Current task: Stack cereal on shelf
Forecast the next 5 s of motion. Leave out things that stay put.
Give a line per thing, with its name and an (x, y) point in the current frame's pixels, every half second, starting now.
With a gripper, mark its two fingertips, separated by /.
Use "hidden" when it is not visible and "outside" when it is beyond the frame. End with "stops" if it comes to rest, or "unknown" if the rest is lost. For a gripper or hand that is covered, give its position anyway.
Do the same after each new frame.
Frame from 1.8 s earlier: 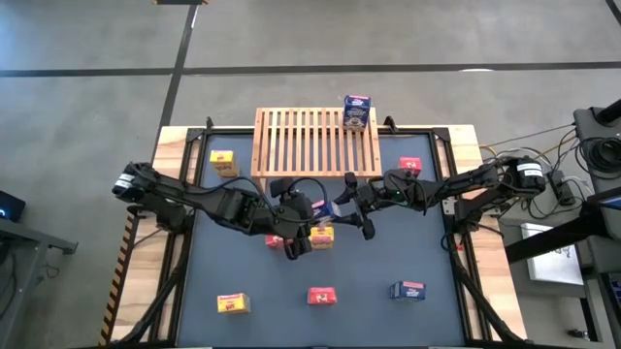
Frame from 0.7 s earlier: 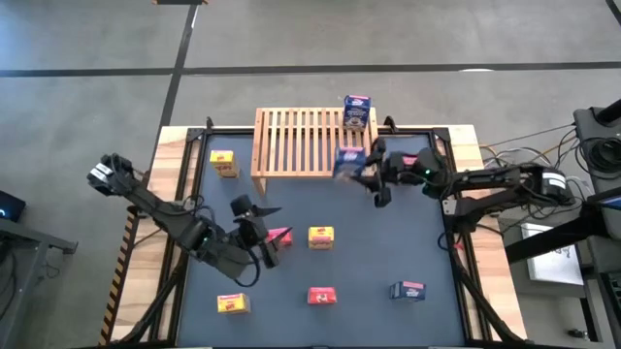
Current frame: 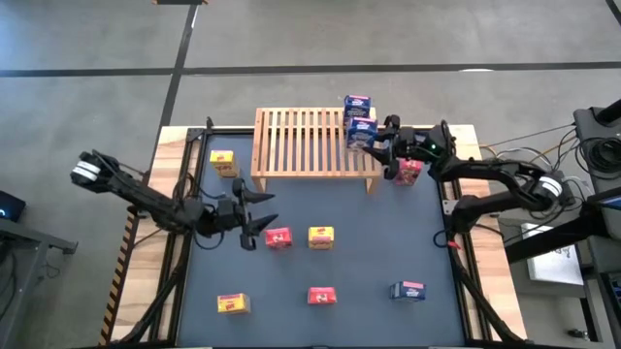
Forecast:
robot's left gripper: (275, 197)/(278, 214) (285, 202)/(288, 220) stops
robot's right gripper: (362, 147)/(363, 136) (358, 147)/(358, 138) (359, 147)/(360, 138) (359, 151)/(359, 140) (358, 149)/(358, 135) (358, 149)/(358, 135) (359, 148)/(359, 134) (362, 149)/(365, 131) (374, 147)/(380, 129) (373, 157)/(378, 138) (366, 161)/(370, 142)

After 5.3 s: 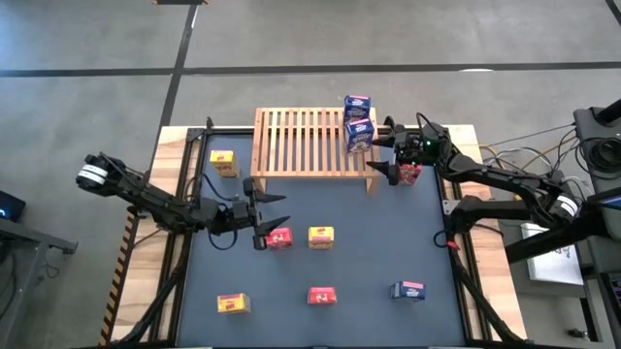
robot's left gripper: (287, 198)/(290, 216) (287, 198)/(290, 216) (287, 199)/(290, 216) (287, 199)/(290, 216) (287, 198)/(290, 216) (311, 206)/(315, 224) (323, 213)/(325, 232) stops
robot's right gripper: (366, 161)/(370, 143) (367, 163)/(370, 144) (380, 169)/(382, 150) (395, 189)/(391, 168) (397, 208)/(388, 186) (397, 226)/(387, 205) (391, 247)/(385, 224) (389, 267)/(382, 242) (404, 293)/(394, 266) (412, 302)/(405, 276) (411, 299)/(407, 274)

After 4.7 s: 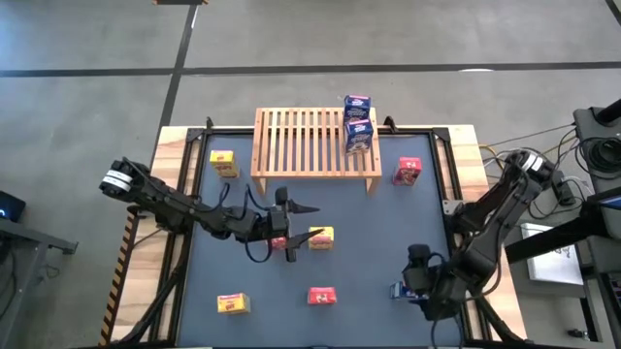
blue cereal box: (408, 291) (407, 290) (402, 286) (392, 260) (377, 208) (365, 165) (363, 160) (362, 157) stops
robot's right gripper: (411, 301)/(405, 275) (412, 298)/(408, 276) (414, 294)/(410, 280) (399, 268)/(395, 254) (380, 201)/(380, 188) (371, 172)/(370, 159) (371, 165)/(370, 153) (368, 165)/(367, 153) (365, 163)/(365, 151) (365, 163)/(364, 147) (366, 157)/(366, 141)

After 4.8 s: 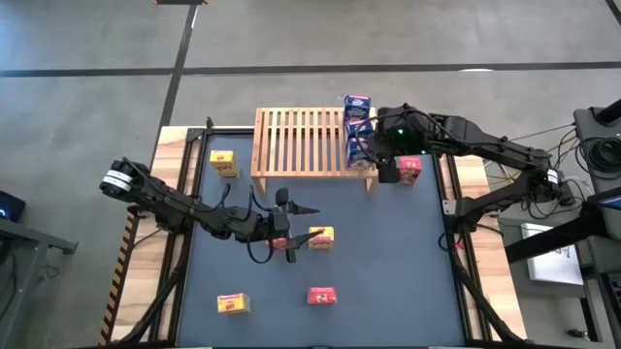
robot's left gripper: (320, 212)/(323, 230) (320, 212)/(323, 230) (320, 212)/(323, 230) (320, 212)/(323, 230) (320, 213)/(323, 231) (325, 218)/(328, 234) (327, 220)/(331, 236) (326, 230)/(328, 248) (326, 228)/(328, 245) (326, 227)/(328, 244) (319, 226)/(321, 243)
robot's right gripper: (366, 158)/(366, 142) (370, 154)/(370, 137) (389, 150)/(393, 133) (397, 166)/(400, 150) (392, 199)/(387, 184) (387, 212)/(380, 196) (374, 211)/(368, 196) (379, 224)/(371, 209) (371, 225)/(363, 211) (381, 233)/(372, 218) (382, 234)/(373, 219)

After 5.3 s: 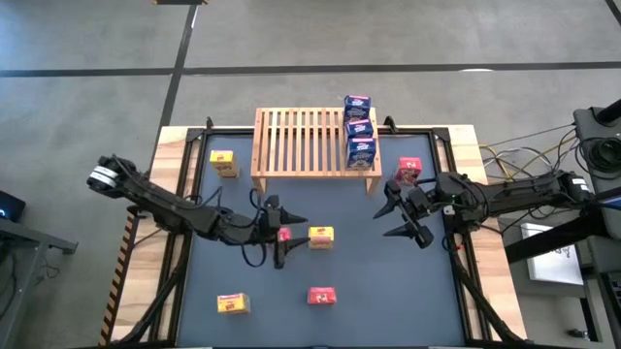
robot's left gripper: (307, 220)/(310, 237) (290, 222)/(292, 238) (278, 214)/(283, 230) (274, 226)/(278, 241) (274, 221)/(279, 236) (286, 226)/(289, 242) (277, 225)/(281, 241) (267, 226)/(271, 242) (267, 224)/(271, 240) (267, 225)/(272, 240) (268, 230)/(272, 245)

